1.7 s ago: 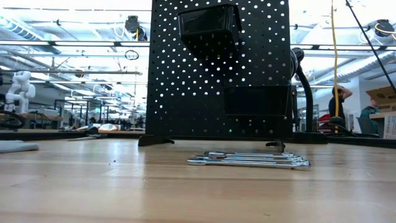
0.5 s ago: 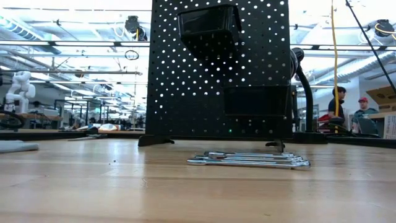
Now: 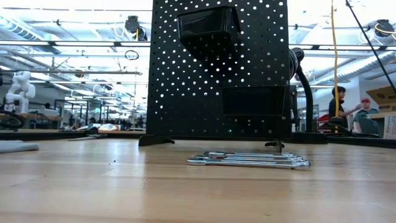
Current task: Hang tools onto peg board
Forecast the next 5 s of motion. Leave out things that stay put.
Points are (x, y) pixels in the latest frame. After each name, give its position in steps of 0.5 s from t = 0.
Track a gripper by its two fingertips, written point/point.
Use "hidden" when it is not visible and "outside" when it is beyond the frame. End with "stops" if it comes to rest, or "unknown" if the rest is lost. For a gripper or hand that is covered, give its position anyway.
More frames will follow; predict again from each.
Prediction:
black pegboard with bins: (219, 68) (219, 68) (219, 68) (219, 68) (219, 68) (219, 68) (219, 68) (223, 68) (234, 67) (245, 67) (247, 67)
black robot gripper: outside outside outside outside outside outside outside (143, 28)/(140, 32) (155, 27)/(152, 33) (166, 25)/(164, 33) outside

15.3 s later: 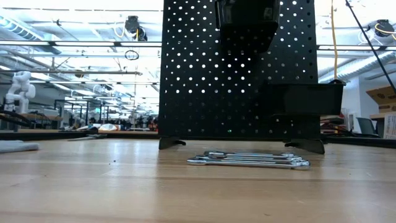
black pegboard with bins: (239, 68) (239, 68) (239, 68) (239, 68) (239, 68) (239, 68) (239, 68) (237, 68) (236, 68) (231, 68) (229, 68)
black robot gripper: outside outside outside outside (145, 14)/(144, 18) (155, 14)/(152, 22) (176, 8)/(173, 21) (191, 24)/(186, 27) stops

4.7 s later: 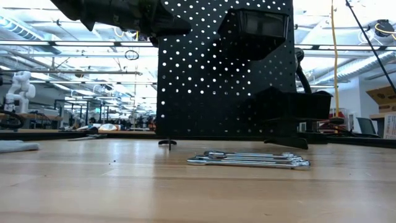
black pegboard with bins: (229, 68) (230, 68) (232, 67) (235, 67) (235, 67) (234, 67) (234, 67) (228, 68) (220, 68) (217, 68) (217, 68)
black robot gripper: (191, 27)/(186, 30) (192, 27)/(186, 30) (190, 24)/(185, 27) (189, 22)/(184, 25) (188, 22)/(183, 25) (188, 23)/(183, 26) (190, 24)/(185, 27) (184, 12)/(179, 18) (171, 1)/(167, 6) outside outside

